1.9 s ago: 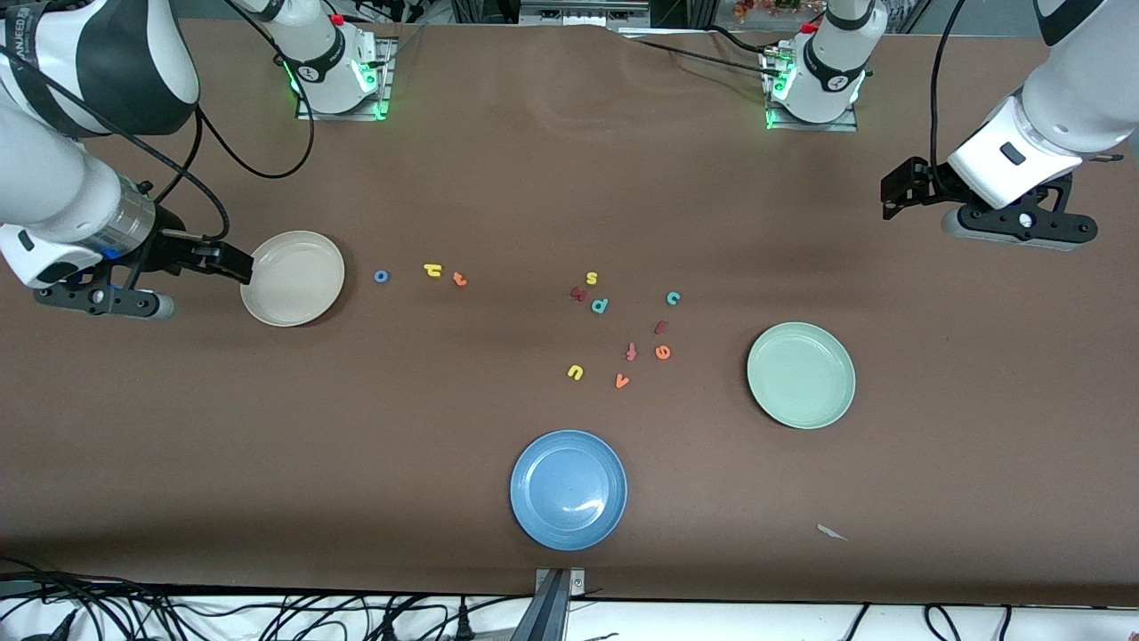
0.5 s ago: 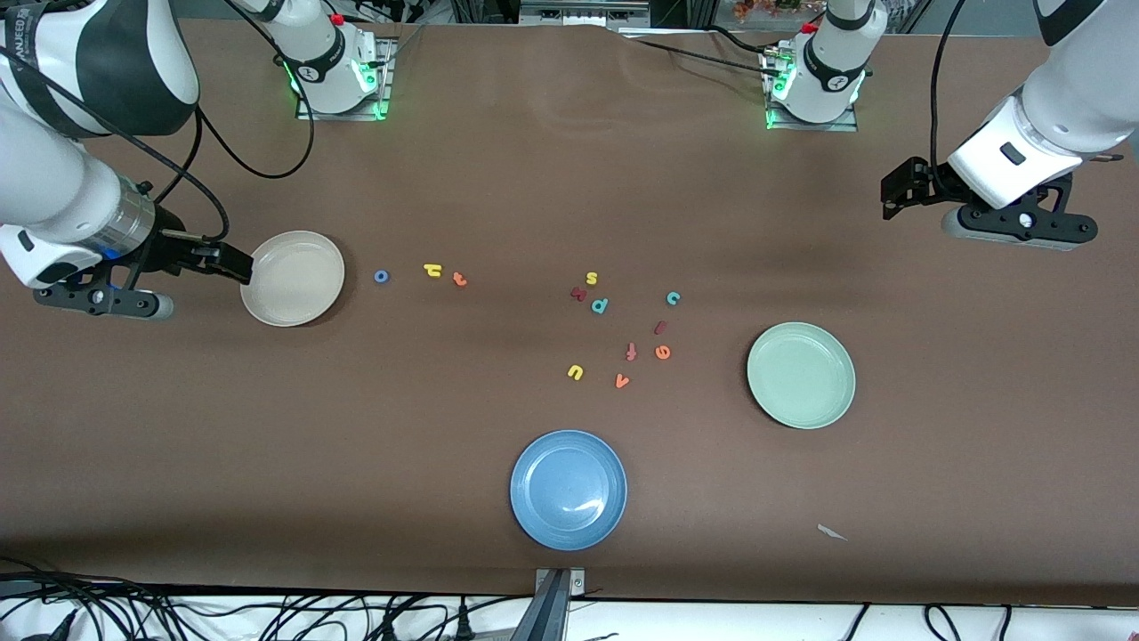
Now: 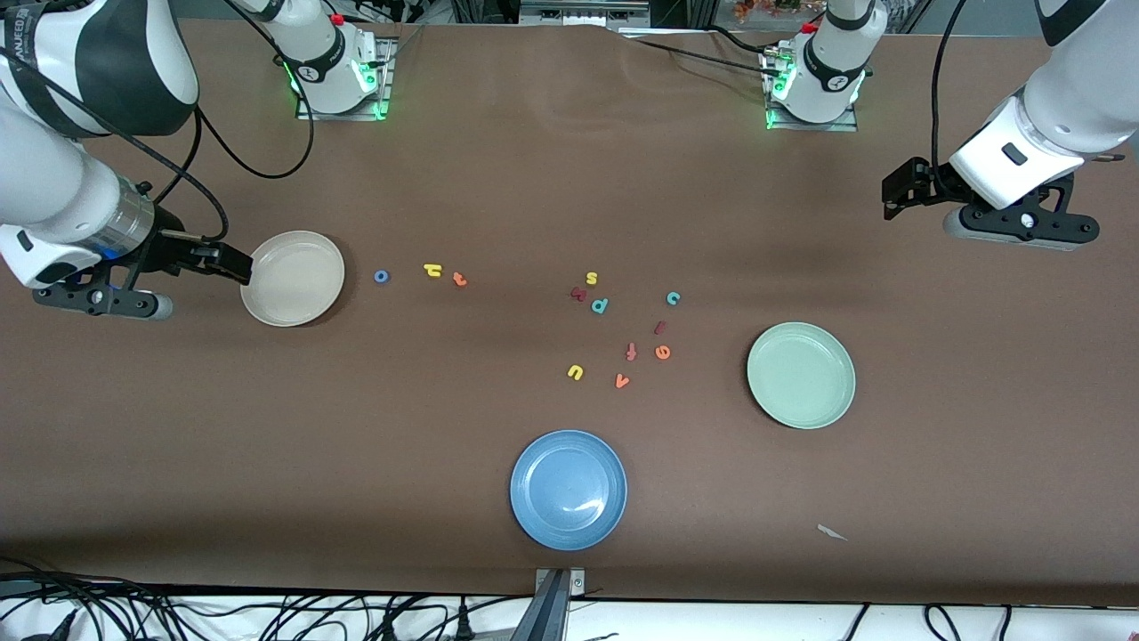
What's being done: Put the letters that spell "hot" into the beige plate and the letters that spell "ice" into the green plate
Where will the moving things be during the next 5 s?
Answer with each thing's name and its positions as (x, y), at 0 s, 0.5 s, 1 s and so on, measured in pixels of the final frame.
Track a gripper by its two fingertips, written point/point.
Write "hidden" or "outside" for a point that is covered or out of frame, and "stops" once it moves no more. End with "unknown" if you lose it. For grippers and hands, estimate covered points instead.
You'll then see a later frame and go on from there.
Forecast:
robot's left gripper: (888, 212)/(958, 221) (891, 213)/(961, 222) (892, 213)/(962, 222) (892, 213)/(962, 222) (893, 213)/(963, 222) (896, 217)/(966, 224) (871, 240)/(935, 248) (829, 296)/(884, 304) (761, 305)/(814, 319) (734, 317)/(785, 330) (664, 327)/(712, 337)
robot's right gripper: (183, 271)/(246, 279) (182, 271)/(246, 279) (183, 270)/(246, 278) (209, 271)/(272, 276) (273, 291)/(329, 293) (324, 293)/(370, 293) (343, 282)/(382, 282) (358, 282)/(394, 281) (363, 283)/(399, 282) (373, 278)/(400, 277) (376, 278)/(398, 277)

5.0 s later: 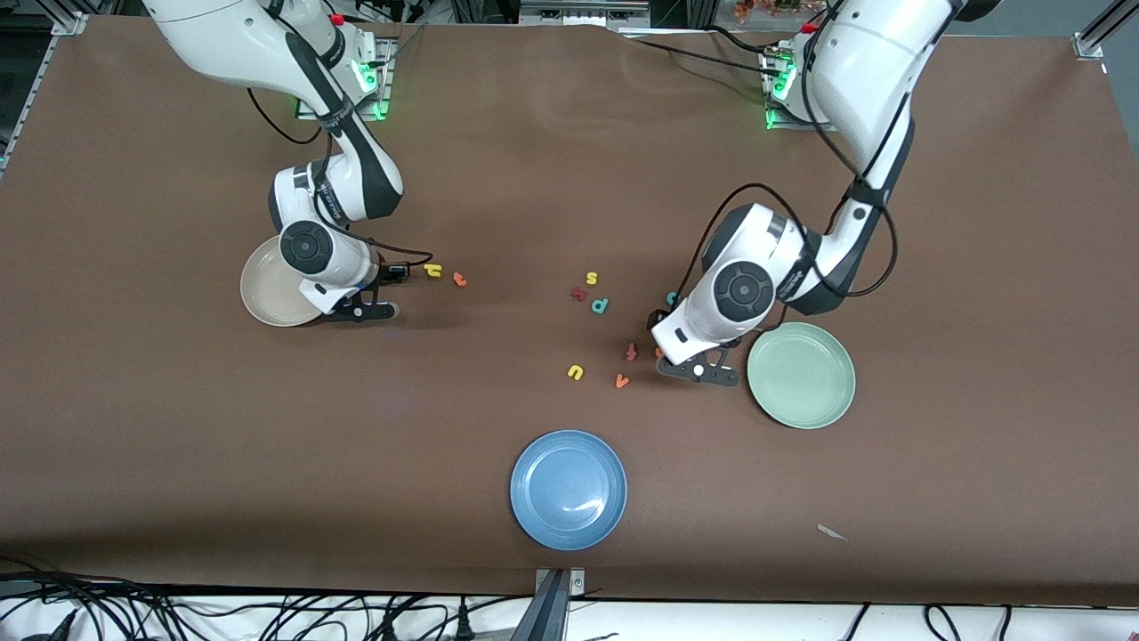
robot's left gripper: (663, 329)/(710, 339) (650, 324)/(694, 338) (645, 311)/(672, 322) (646, 318)/(665, 328) (664, 329)/(669, 331) (710, 334)/(715, 337) (780, 352)/(785, 355) (783, 348)/(794, 354) (735, 343)/(776, 364) (666, 343)/(712, 353) (640, 352)/(684, 354)
robot's right gripper: (376, 278)/(398, 277) (382, 278)/(395, 277) (378, 280)/(391, 279) (292, 284)/(306, 284) (270, 284)/(284, 283) (260, 285)/(282, 283) (268, 287)/(316, 292) (340, 265)/(379, 293) (399, 253)/(423, 292) (422, 248)/(440, 284) (428, 249)/(441, 276)

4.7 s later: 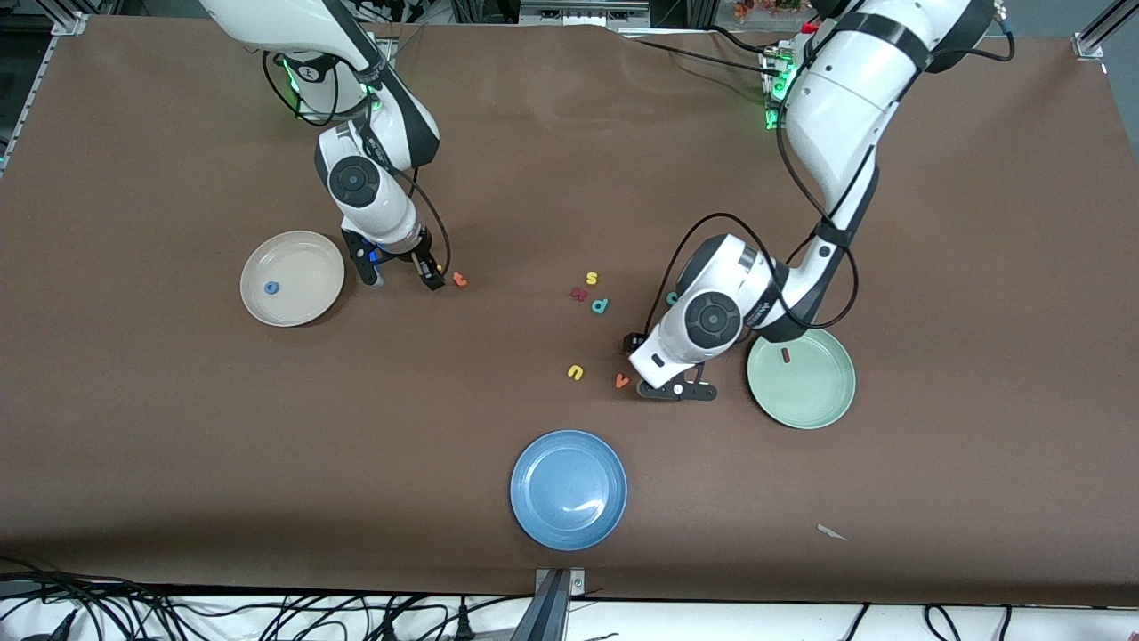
robot's left gripper: (638, 347)/(684, 351) (649, 355)/(685, 357) (653, 355)/(678, 355) (657, 354)/(671, 354) (712, 355)/(726, 356) (773, 371)/(788, 374) (736, 362)/(780, 371) (669, 309)/(716, 314) (657, 301)/(693, 292) (659, 301)/(684, 291) (662, 301)/(674, 296)
robot's right gripper: (425, 248)/(440, 281) (430, 251)/(441, 275) (431, 254)/(443, 276) (430, 256)/(442, 277) (431, 260)/(441, 277) (432, 262)/(440, 276) (431, 262)/(437, 272) (405, 259)/(413, 269) (308, 274)/(319, 282) (276, 274)/(289, 281) (266, 270)/(308, 291)

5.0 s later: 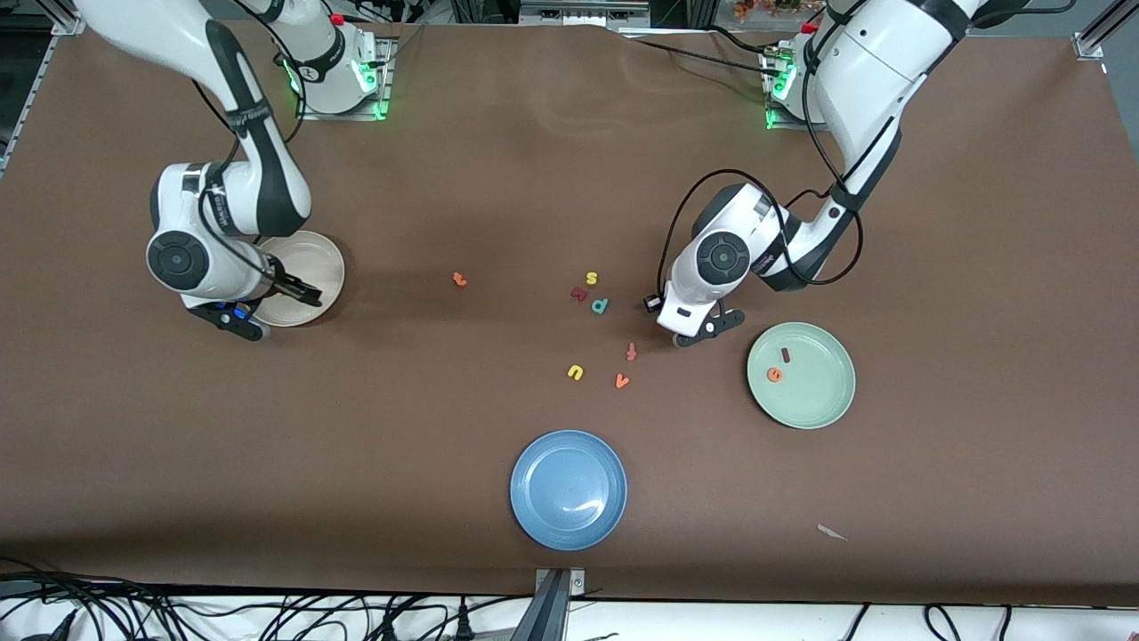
robot's left gripper: (663, 302)/(674, 297) (677, 313)/(690, 307) (717, 319)/(731, 315) (805, 338)/(820, 338) (873, 349)/(888, 350) (841, 354)/(855, 356) (800, 359)/(814, 362) (802, 368)/(818, 372) (788, 369)/(833, 382) (803, 379)/(853, 395) (836, 355)/(895, 374)
robot's right gripper: (269, 271)/(312, 291) (341, 272)/(392, 281) (392, 279)/(439, 268) (427, 285)/(467, 268) (439, 287)/(467, 275) (448, 287)/(472, 276) (452, 285)/(468, 277) (457, 284)/(465, 280) (456, 285)/(464, 282) (381, 290)/(391, 288) (310, 287)/(320, 286)

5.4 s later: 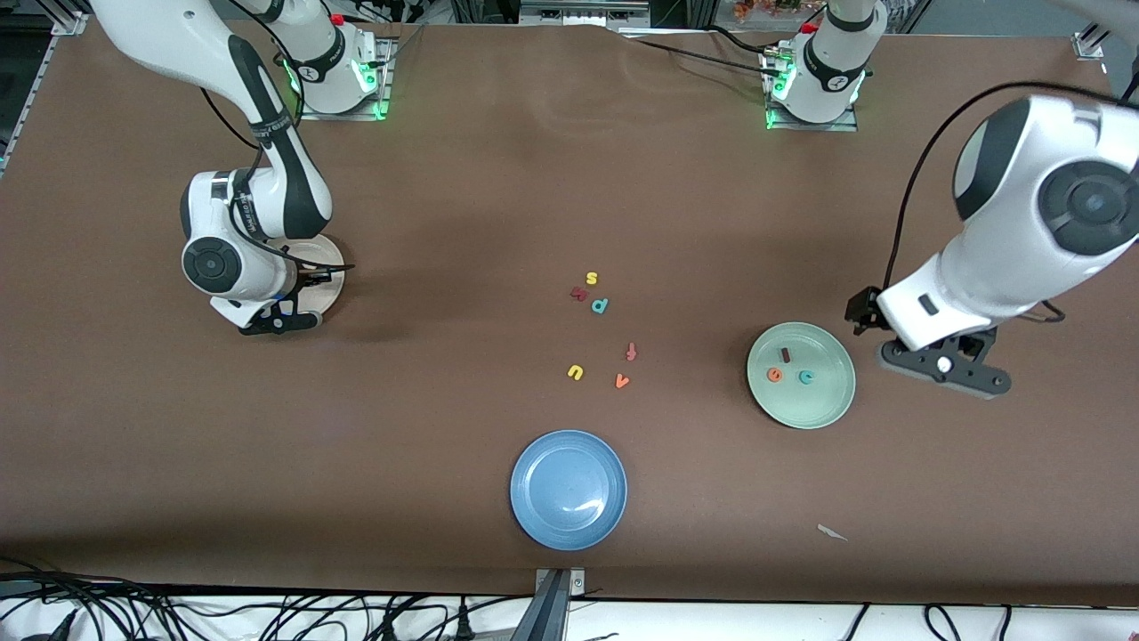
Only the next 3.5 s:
robot's left gripper: (859, 326)/(926, 346) (897, 260)/(974, 275) (912, 241)/(986, 252) (901, 222)/(975, 234) (909, 214)/(981, 224) stops
robot's right gripper: (305, 282)/(314, 281) (264, 299)/(308, 296) (191, 284)/(253, 283) (154, 281)/(219, 284) (153, 284)/(216, 288) (148, 281)/(211, 285) (128, 271)/(193, 277) (117, 271)/(183, 277)

